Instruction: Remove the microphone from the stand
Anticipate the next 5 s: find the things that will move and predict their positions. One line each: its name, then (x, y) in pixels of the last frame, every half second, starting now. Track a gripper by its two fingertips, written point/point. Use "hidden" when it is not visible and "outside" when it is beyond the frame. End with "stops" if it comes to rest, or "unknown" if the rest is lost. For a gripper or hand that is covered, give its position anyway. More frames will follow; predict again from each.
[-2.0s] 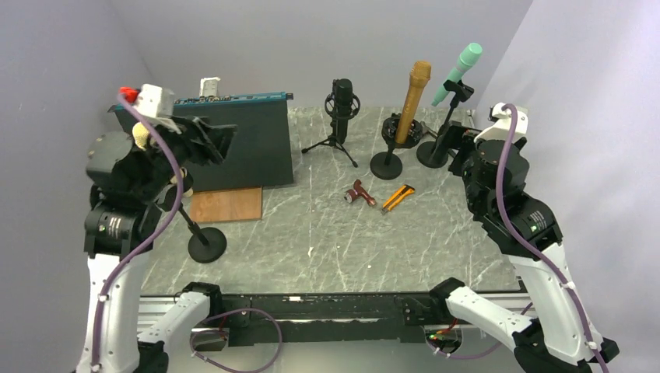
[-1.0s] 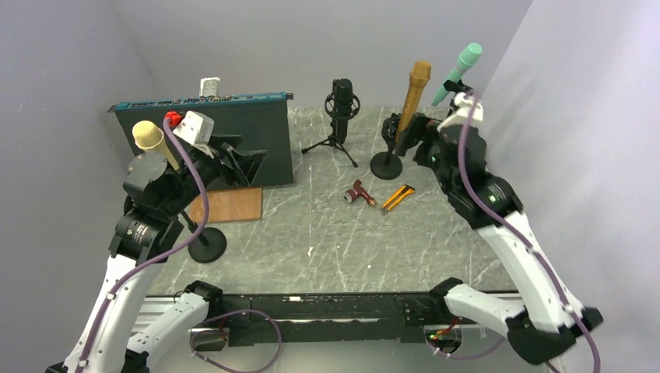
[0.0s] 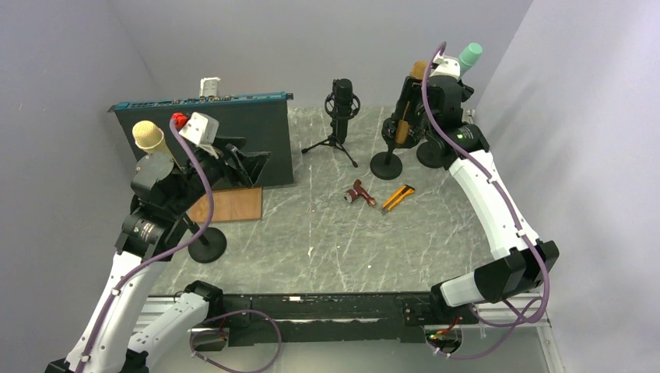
gold microphone: (410, 101) (408, 101) (407, 99) (414, 92) (432, 103) (459, 147) (463, 188) (460, 227) (460, 240) stops
robot's left gripper: (247, 140)/(269, 152) (246, 140)/(269, 152) (246, 140)/(269, 152) (248, 140)/(271, 152) (250, 140)/(273, 152) (250, 141)/(273, 151) (252, 143)/(273, 151) (253, 144)/(274, 152) (254, 144)/(274, 152) (254, 144)/(274, 152) (259, 146)/(279, 154)
robot's right gripper: (399, 103)/(422, 107) (401, 105)/(416, 107) (402, 105)/(413, 106) (407, 98)/(419, 98) (428, 97)/(442, 98) (462, 143)/(475, 148) (454, 195)/(463, 204) (464, 228)/(466, 238) (463, 234)/(464, 244) (462, 230)/(465, 253) (462, 195)/(473, 225)

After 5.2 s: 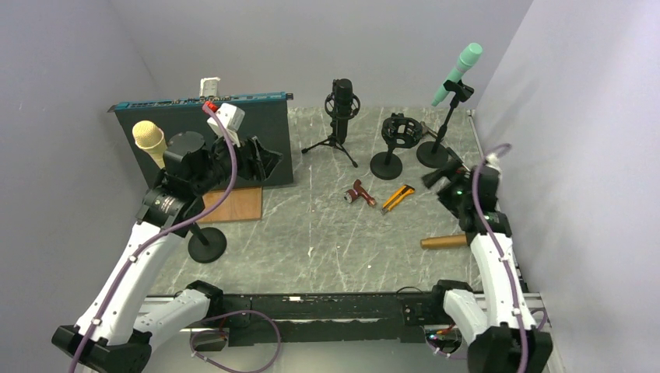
robot's left gripper: (262, 147)/(281, 155) (266, 149)/(286, 158) (267, 149)/(286, 158) (267, 150)/(287, 158) (267, 150)/(287, 158) (269, 150)/(288, 159) (280, 154)/(297, 162) (300, 142)/(316, 153) (303, 150)/(320, 163) (306, 156)/(323, 171) (306, 156)/(322, 171)
robot's right gripper: (425, 177)/(444, 198) (394, 151)/(418, 164) (405, 133)/(423, 146) (407, 131)/(425, 144) (404, 129)/(428, 142) (402, 95)/(430, 98) (409, 99)/(422, 102) (403, 108)/(417, 111) (397, 104)/(407, 105) (396, 115)/(406, 116) (398, 119)/(403, 119)

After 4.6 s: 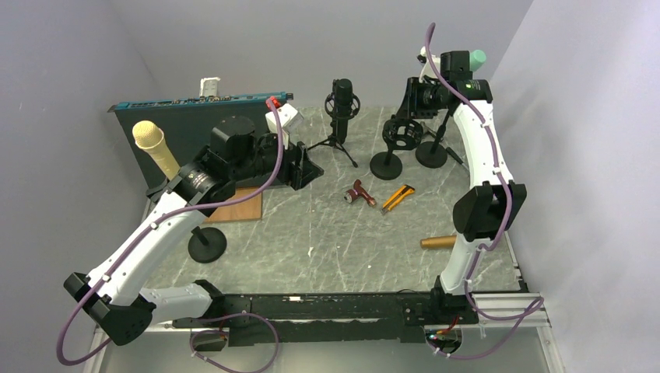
black microphone: (341, 109) (341, 109) (341, 109) (341, 109) (341, 109) (341, 109) (341, 109) (341, 109) (341, 109) (341, 107) (341, 92)
robot's right gripper: (397, 117)/(405, 117) (398, 118)/(403, 118) (395, 122)/(400, 122) (391, 133)/(396, 133) (383, 129)/(395, 129) (384, 112)/(407, 112) (355, 116)/(382, 116) (334, 100)/(364, 100) (333, 90)/(360, 90) (336, 95)/(352, 94) (336, 80)/(353, 78)

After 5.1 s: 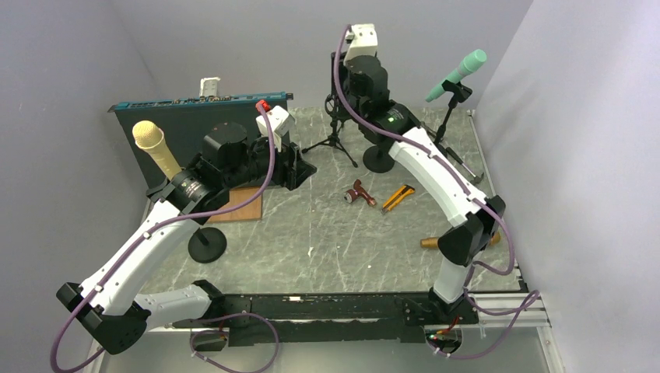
gold microphone: (461, 240) (461, 240) (461, 240) (461, 240) (461, 240) (462, 239) (462, 240) (464, 257) (464, 273) (464, 269) (463, 257)
black microphone: (340, 87) (396, 40) (454, 163) (439, 201) (433, 217) (436, 227) (439, 233) stops
robot's left gripper: (298, 155)/(315, 168) (298, 155)/(315, 168) (302, 157)/(318, 170) (302, 157)/(318, 170) (283, 140)/(302, 153) (282, 155)/(300, 168) (284, 156)/(301, 169) (289, 159)/(306, 172) (291, 159)/(307, 173) stops
robot's right gripper: (338, 70)/(356, 69) (398, 26)/(420, 28) (455, 149)/(472, 156) (439, 186)/(454, 194) (438, 201)/(451, 210) (444, 214)/(454, 225) (460, 217)/(466, 229) (458, 223)/(464, 235) (459, 225)/(464, 238) (455, 226)/(467, 249) (460, 213)/(477, 239)

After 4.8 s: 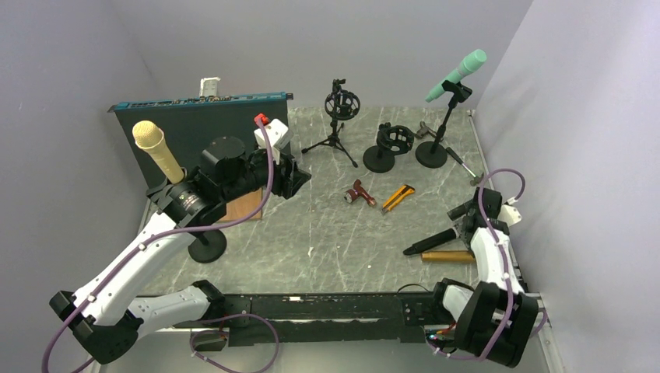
black microphone: (440, 237) (435, 230) (429, 222) (422, 215) (413, 207) (410, 203) stops
robot's left gripper: (294, 161)/(310, 175) (294, 161)/(310, 175) (291, 162)/(307, 175) (286, 158)/(302, 172) (292, 162)/(307, 176) (281, 156)/(299, 170) (275, 153)/(295, 165) (277, 154)/(296, 167) (278, 155)/(297, 168) stops
robot's right gripper: (457, 220)/(472, 247) (446, 187)/(465, 210) (367, 166)/(384, 177) (329, 150)/(347, 160) (330, 126)/(343, 135) (330, 124)/(343, 132) (329, 130)/(348, 139) (328, 124)/(350, 131) (335, 108)/(355, 119) (334, 102)/(348, 116) (338, 99)/(342, 108)

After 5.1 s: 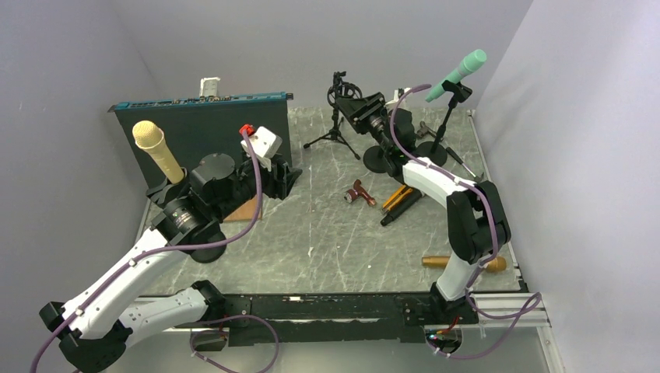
black tripod stand with shock mount: (339, 114) (336, 124) (334, 139) (337, 150) (331, 163) (333, 170) (335, 175) (337, 180) (336, 181) (310, 179) (303, 184)
robot's left gripper: (282, 157)/(300, 169) (283, 158)/(301, 171) (282, 159)/(300, 172) (278, 156)/(297, 168) (271, 153)/(292, 163) (269, 154)/(291, 164) (285, 167)/(306, 174) (321, 157)/(331, 167) (337, 151)/(337, 152) (295, 147)/(296, 148) (279, 159)/(280, 159)
robot's right gripper: (338, 100)/(342, 107) (335, 113)/(337, 118) (333, 134)/(334, 138) (338, 153)/(338, 157) (319, 168)/(319, 169) (321, 178)/(320, 179) (325, 184)/(324, 185) (328, 189)/(327, 190) (334, 190)/(331, 193) (348, 194)/(356, 189) (337, 217)/(353, 221)

